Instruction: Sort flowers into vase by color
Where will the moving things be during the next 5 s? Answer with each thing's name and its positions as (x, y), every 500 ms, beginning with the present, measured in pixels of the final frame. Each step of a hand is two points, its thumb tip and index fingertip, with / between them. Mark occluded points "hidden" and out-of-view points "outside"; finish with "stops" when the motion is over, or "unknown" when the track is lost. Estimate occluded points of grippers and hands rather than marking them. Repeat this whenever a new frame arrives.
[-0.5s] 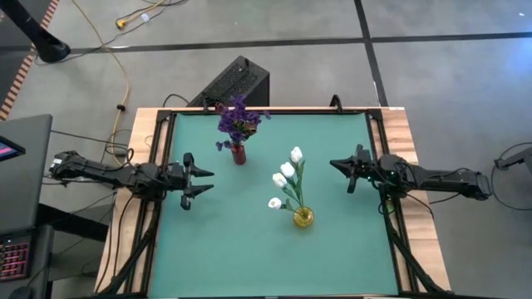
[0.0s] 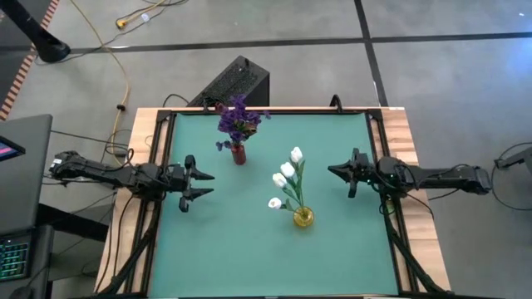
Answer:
hand on the right: outside outside outside outside (483, 212)/(485, 223) (457, 150)/(460, 158) (441, 112)/(445, 120) outside outside outside outside

